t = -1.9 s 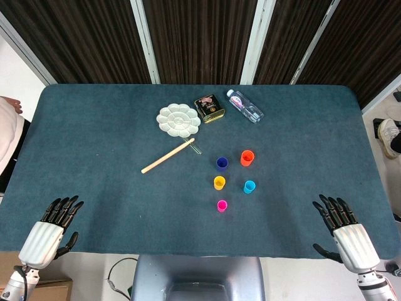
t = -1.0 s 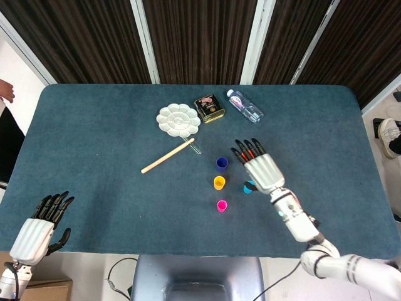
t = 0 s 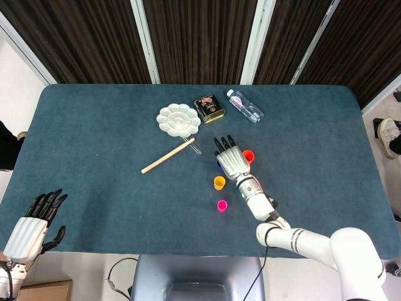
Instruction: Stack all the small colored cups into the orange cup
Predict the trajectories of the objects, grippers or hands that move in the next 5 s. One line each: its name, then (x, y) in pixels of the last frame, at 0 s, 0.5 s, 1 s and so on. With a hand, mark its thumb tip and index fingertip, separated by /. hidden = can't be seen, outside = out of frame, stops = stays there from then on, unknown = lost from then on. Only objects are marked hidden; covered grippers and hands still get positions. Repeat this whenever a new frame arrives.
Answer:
dark blue cup: (222, 164) (223, 162) (241, 145) (247, 154) hidden hidden (247, 156) hidden (247, 156) stops
yellow cup: (219, 182) (219, 182) (219, 182) (219, 182) (219, 182) (219, 182) (222, 178) (237, 155) (247, 150) (249, 155) (248, 156)
right robot hand: (222, 169)/(215, 152) (222, 168)/(216, 152) (243, 151)/(240, 134) (251, 160)/(246, 142) (244, 167)/(234, 137) (229, 181)/(220, 159) (223, 184)/(216, 169) (238, 161)/(234, 145) (247, 157)/(244, 140) (248, 162)/(242, 138) (247, 182)/(237, 157)

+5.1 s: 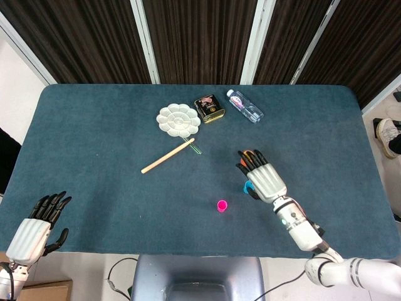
light blue cup: (249, 187) (249, 187) (249, 187) (252, 154) (253, 151) (248, 155) stops
pink cup: (222, 206) (222, 206) (222, 206) (222, 206) (222, 206) (222, 206) (222, 206) (222, 206) (223, 208) (226, 177) (251, 150)
right robot hand: (247, 187)/(236, 165) (253, 193)/(243, 175) (251, 192)/(245, 177) (253, 159)/(252, 146) (254, 157)/(253, 142) (253, 162)/(248, 135) (234, 203)/(219, 176) (232, 216)/(220, 197) (226, 213)/(220, 200) (229, 184)/(226, 171) (252, 157)/(252, 144)

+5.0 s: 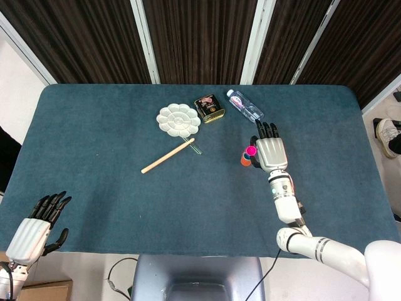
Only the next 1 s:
right robot hand: (252, 157)/(252, 144) (253, 160)/(251, 143) (266, 178)/(261, 150)

